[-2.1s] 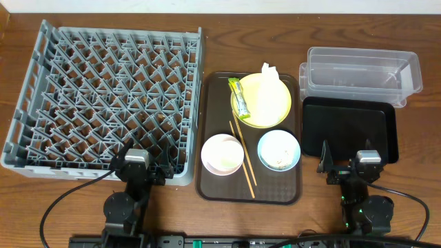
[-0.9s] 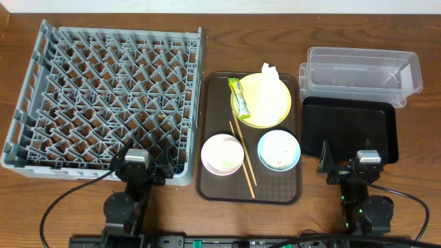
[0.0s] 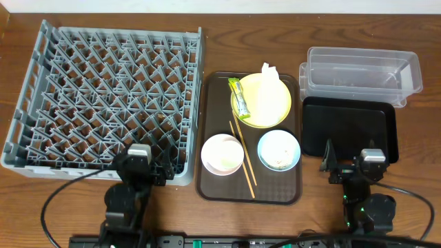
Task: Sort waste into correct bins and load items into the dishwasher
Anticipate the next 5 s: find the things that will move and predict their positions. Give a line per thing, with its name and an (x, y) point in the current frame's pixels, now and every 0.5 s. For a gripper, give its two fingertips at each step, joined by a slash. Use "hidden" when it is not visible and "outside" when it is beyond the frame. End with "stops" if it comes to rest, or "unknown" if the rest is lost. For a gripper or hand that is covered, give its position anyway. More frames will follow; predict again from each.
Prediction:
white crumpled napkin: (270, 93) (270, 93) (270, 93) (270, 93) (270, 93) (270, 93) (310, 76) (362, 61) (360, 89) stops
green-yellow snack wrapper: (239, 98) (239, 98) (239, 98) (239, 98) (239, 98) (239, 98) (239, 98) (239, 98) (239, 98) (249, 96) (296, 86)
robot's left gripper: (136, 141)/(169, 144) (134, 130)/(168, 133) (132, 140)/(166, 141) stops
robot's right gripper: (330, 140)/(369, 142) (334, 121)/(375, 123) (327, 114)/(366, 114) (304, 109)/(336, 105) (272, 82)/(298, 79) (258, 103)/(278, 103) (275, 89)/(275, 89) (354, 47)/(365, 63) (252, 66)/(274, 65) (238, 100)/(243, 98) (316, 49)/(316, 49)

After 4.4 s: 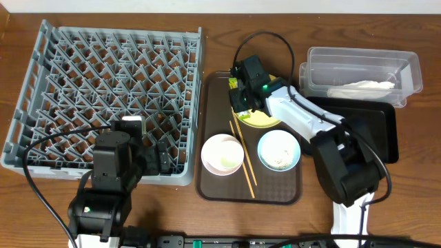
green-yellow snack wrapper: (239, 98) (286, 88) (333, 78) hidden (345, 71) stops
light blue bowl: (279, 150) (279, 150) (279, 150) (279, 150) (279, 150) (286, 143) (305, 127) (319, 118) (334, 120) (364, 122) (367, 117)
rice and food scraps: (280, 153) (280, 153) (280, 153) (280, 153) (280, 153) (287, 147) (305, 131) (323, 123) (335, 136) (343, 138) (347, 138)
robot's right gripper: (234, 100)/(245, 97) (286, 58)/(286, 58) (355, 54)/(366, 70) (273, 114)/(294, 112) (254, 152)/(266, 150) (262, 157)/(262, 157) (274, 122)/(274, 122) (316, 105)/(316, 105) (338, 108)/(338, 108) (379, 111)/(379, 111) (378, 109)/(378, 109)

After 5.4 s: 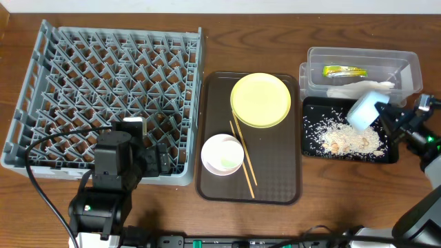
light blue bowl: (367, 111) (335, 102) (304, 94) (280, 71) (260, 100) stops
white cup: (227, 154) (227, 154) (227, 154) (227, 154) (227, 154) (227, 154) (227, 154) (227, 146) (233, 108) (228, 91) (203, 100)
robot's left gripper: (133, 144)/(166, 144) (133, 144)/(166, 144) (133, 144)/(166, 144) (133, 144)/(166, 144) (133, 144)/(166, 144) (133, 144)/(166, 144) (133, 144)/(166, 144) (133, 143)/(166, 142) (179, 100)/(204, 106) (206, 94)/(221, 112) (214, 97)/(222, 122)
robot's right gripper: (376, 104)/(376, 104) (343, 104)/(343, 104) (300, 87)/(300, 87) (268, 74)/(268, 74) (246, 110)/(246, 110) (241, 118)/(252, 111) (239, 150)/(245, 147) (238, 137)/(238, 137) (264, 80)/(264, 80) (239, 90)/(239, 90) (222, 103)/(222, 103)

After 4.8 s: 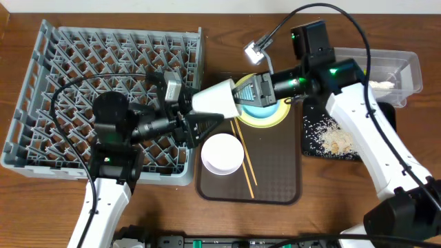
white cup: (216, 100) (185, 101) (155, 103) (140, 113) (147, 137) (154, 138) stops
robot's left gripper: (210, 94)/(222, 117) (215, 100)/(221, 121) (175, 100)/(192, 104) (121, 137)/(145, 129) (137, 146)/(160, 137) (127, 125)/(160, 115) (216, 126)/(247, 134) (232, 152)/(250, 159) (240, 162)/(247, 165) (230, 124)/(231, 125) (180, 78)/(181, 78)
robot's right gripper: (228, 98)/(228, 98) (222, 102)/(222, 102) (268, 96)/(277, 97) (295, 104)/(306, 104) (295, 104)/(307, 104) (294, 106)/(319, 104) (330, 94)/(367, 103) stops

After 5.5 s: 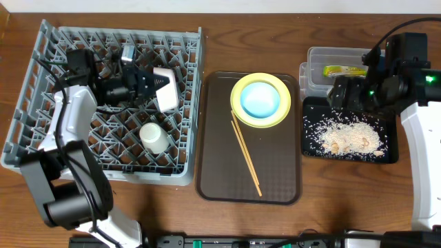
light blue bowl: (260, 100) (260, 100) (260, 100) (260, 100) (255, 99) (248, 100) (245, 101) (245, 101) (244, 99) (230, 82) (186, 46)
pale pink bowl: (166, 90) (156, 99) (150, 105) stops
yellow plate: (260, 101) (260, 101) (260, 101) (260, 101) (256, 99) (248, 98) (245, 99) stops
robot's left gripper: (167, 80)/(168, 79) (129, 94)/(133, 81) (131, 83)/(151, 74) (242, 75)/(269, 90) (258, 115)/(274, 127) (259, 116)/(265, 122) (261, 109)/(268, 115) (258, 113)/(266, 119) (259, 118)/(260, 119) (239, 79)/(241, 80) (197, 44)/(198, 44)
robot's right gripper: (330, 98)/(366, 107) (330, 99)/(366, 108) (330, 101)/(366, 110) (331, 105)/(368, 114) (336, 107)/(374, 117) stops

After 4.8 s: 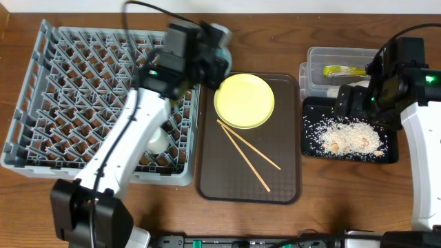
light blue bowl: (212, 61) (170, 46) (164, 56) (159, 58) (149, 61) (150, 61) (155, 64) (156, 69) stops
robot's left gripper: (226, 63)/(227, 63) (166, 35)/(166, 35) (163, 46)/(163, 45) (148, 46)/(149, 42) (130, 52)/(132, 38) (137, 67)/(141, 51) (150, 62)/(151, 52) (147, 65)/(150, 47) (124, 73)/(135, 56) (120, 99)/(147, 84) (202, 101)/(234, 107)

